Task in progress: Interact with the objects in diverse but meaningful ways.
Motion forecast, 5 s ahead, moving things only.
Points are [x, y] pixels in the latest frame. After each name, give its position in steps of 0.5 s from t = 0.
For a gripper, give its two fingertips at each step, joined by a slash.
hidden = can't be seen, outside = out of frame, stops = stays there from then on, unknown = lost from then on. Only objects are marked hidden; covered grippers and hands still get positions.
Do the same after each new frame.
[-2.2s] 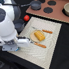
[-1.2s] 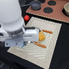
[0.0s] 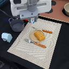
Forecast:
white and blue toy fish: [33, 20] [37, 14] [37, 11] [38, 7] [38, 3] [38, 2] [39, 1] [39, 0] [39, 0] [38, 2] [37, 3]
gripper: [30, 20]/[34, 20] [35, 15]/[39, 14] [37, 10]/[41, 9] [37, 7]/[40, 6] [36, 4]/[40, 3] [37, 2]/[40, 1] [37, 0]/outside outside [40, 1]/outside [39, 1]/[41, 0] [38, 1]/outside

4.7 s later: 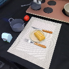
white and blue toy fish: [37, 2] [36, 4] [36, 4] [36, 4] [36, 4] hidden hidden hidden hidden [36, 4] [36, 4]
gripper: [39, 1]/outside [38, 0]/outside outside outside [29, 5]/[37, 3] [26, 8]/[35, 8] [25, 10]/[33, 11] [25, 12]/[33, 14] [25, 14]/[33, 16] [24, 16]/[32, 18] [24, 17]/[31, 19]

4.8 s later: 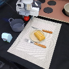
red toy tomato: [27, 18] [26, 18] [27, 16] [29, 9] [31, 2] [33, 1] [34, 0] [34, 2] [33, 3] [33, 3] [33, 3]
gripper: [24, 17]/[32, 18] [24, 17]/[30, 18] [25, 17]/[29, 18] [27, 11]/[32, 12] [29, 0]/outside outside outside outside outside outside outside

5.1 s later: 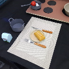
gripper: outside outside [23, 1]/outside [15, 7]/[26, 5] [6, 14]/[18, 13] [1, 21]/[13, 20] outside/[11, 27] outside/[7, 32] outside/[8, 34] outside/[8, 35] outside/[9, 35]

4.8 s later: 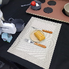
light blue milk carton: [7, 37] [7, 37] [7, 37] [7, 37] [13, 34] [19, 31] [25, 31] [31, 28] [36, 24] [40, 22] [42, 21]
gripper: outside/[8, 35] [0, 34]/[11, 36] [2, 35]/[11, 36] [4, 35]/[10, 36] [9, 32]/[16, 32] [15, 30]/[22, 29] [22, 29]/[28, 28] [27, 27]/[34, 25] [32, 23]/[39, 21] [36, 20]/[42, 18] [39, 20]/[45, 17]

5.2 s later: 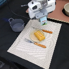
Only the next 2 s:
gripper: [40, 20]/[45, 18] [41, 21]/[46, 18] [40, 21]/[47, 18] [41, 16]/[49, 12] [41, 6]/[50, 2]

